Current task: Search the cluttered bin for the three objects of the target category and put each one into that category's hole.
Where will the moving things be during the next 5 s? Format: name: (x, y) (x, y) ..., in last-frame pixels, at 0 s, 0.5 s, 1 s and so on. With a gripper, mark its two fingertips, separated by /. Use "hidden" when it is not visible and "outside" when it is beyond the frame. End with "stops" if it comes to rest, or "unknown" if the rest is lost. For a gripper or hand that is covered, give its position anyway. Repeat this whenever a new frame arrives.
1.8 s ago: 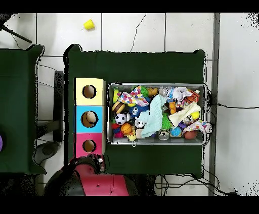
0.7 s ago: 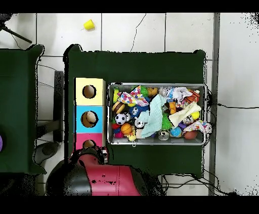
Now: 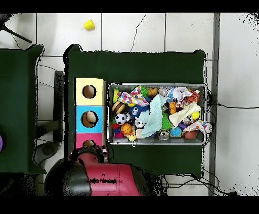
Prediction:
gripper: (98, 145)/(98, 145) (106, 140)/(106, 140) (127, 134)/(127, 134) (137, 132)/(137, 132) (144, 128)/(144, 128) (147, 122)/(147, 122) (148, 114)/(148, 114) (147, 111)/(147, 111) (143, 108)/(143, 108) (144, 105)/(144, 105) (147, 105)/(147, 105)

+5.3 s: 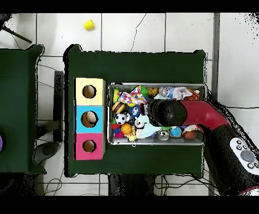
gripper: (146, 105)/(146, 105) (145, 102)/(145, 102) (145, 98)/(145, 98) (144, 96)/(144, 96) (145, 95)/(145, 95) (145, 95)/(145, 95) (147, 95)/(147, 95) (154, 95)/(154, 95) (160, 94)/(160, 94) (159, 95)/(159, 95) (148, 97)/(148, 97)

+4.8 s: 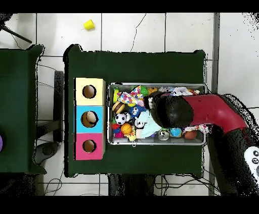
gripper: (154, 96)/(154, 96) (143, 99)/(143, 99) (140, 99)/(140, 99) (144, 99)/(144, 99) (147, 101)/(151, 99) (144, 109)/(153, 106) (145, 110)/(154, 107) (145, 110)/(154, 107) (147, 108)/(156, 104) (152, 105)/(161, 101) (155, 104)/(164, 101)

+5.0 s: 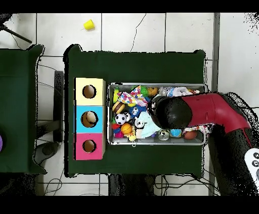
gripper: (156, 104)/(165, 101) (156, 103)/(165, 101) (151, 103)/(160, 100) (150, 103)/(159, 100) (151, 103)/(160, 100) (151, 103)/(160, 100) (150, 100)/(159, 97) (148, 93)/(157, 90) (143, 93)/(152, 90) (140, 94)/(149, 90) (140, 94)/(149, 90)

